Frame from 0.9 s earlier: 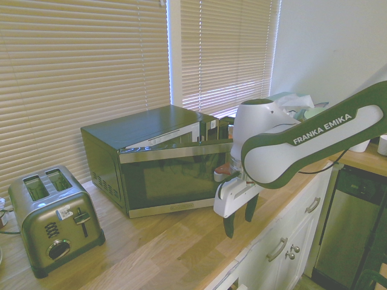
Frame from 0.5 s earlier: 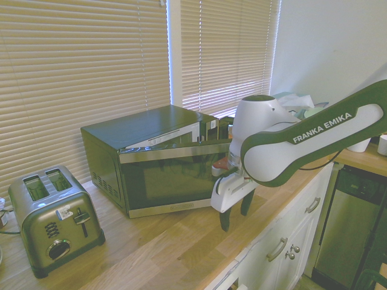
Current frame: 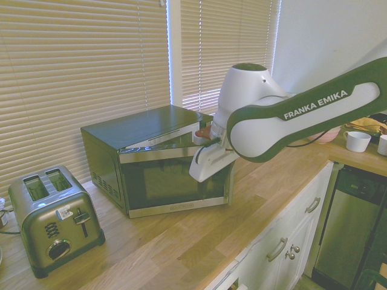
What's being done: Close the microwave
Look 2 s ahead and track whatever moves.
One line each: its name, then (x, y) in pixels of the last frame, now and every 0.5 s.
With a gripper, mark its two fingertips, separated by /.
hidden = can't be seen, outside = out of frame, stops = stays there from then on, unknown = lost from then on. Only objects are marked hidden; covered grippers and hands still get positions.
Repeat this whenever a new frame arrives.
microwave door: (178, 179) (178, 177) (173, 173) (170, 171) (169, 170)
robot gripper: (204, 199)/(223, 185) (190, 177)/(210, 165) (181, 165)/(199, 155) (182, 168)/(199, 159) (189, 180)/(207, 171)

